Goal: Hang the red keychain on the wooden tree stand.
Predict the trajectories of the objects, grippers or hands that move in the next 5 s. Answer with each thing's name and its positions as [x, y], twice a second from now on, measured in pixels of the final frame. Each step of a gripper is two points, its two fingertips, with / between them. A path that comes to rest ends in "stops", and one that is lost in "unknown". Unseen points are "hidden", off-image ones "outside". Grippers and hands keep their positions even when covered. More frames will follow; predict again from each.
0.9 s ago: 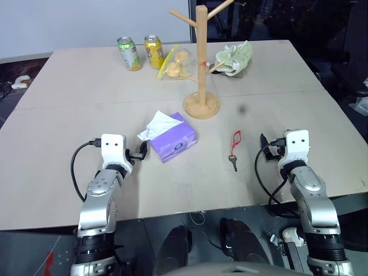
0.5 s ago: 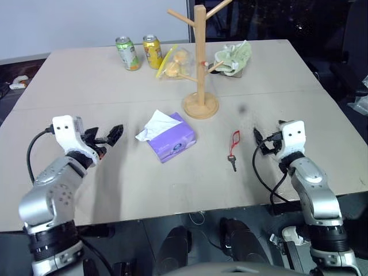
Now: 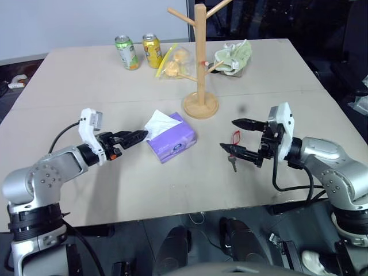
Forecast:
purple tissue pack: [171, 137] [169, 139] [168, 141] [104, 111] [62, 113] [47, 118] [44, 119] [43, 120] [40, 121] stops
left gripper: [148, 132]/[133, 133] [152, 138]/[141, 136] [151, 138]/[147, 137] [91, 118]/[86, 115] [55, 122]/[50, 120] [37, 118]/[18, 120] [112, 117]/[89, 109] [179, 137]/[167, 116] [191, 150]/[184, 125] [193, 150]/[186, 124] [193, 147]/[185, 122]
right gripper: [220, 144]/[232, 122] [215, 148]/[226, 123] [215, 147]/[226, 122] [209, 139]/[220, 114] [201, 132]/[213, 104] [203, 131]/[216, 105] [216, 139]/[234, 125] [220, 151]/[240, 144] [216, 152]/[237, 147] [219, 148]/[233, 146] [231, 143]/[233, 142]

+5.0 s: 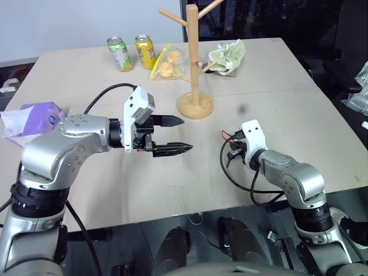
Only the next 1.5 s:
key with red loop: [229, 147] [220, 100] [210, 66] [207, 68]
left gripper: [193, 147]/[185, 122] [186, 115]/[173, 95] [177, 89]/[162, 74] [177, 86]/[161, 71]
right gripper: [231, 143]/[233, 142] [221, 98]/[224, 96] [211, 68]/[215, 65] [207, 69]/[211, 67]

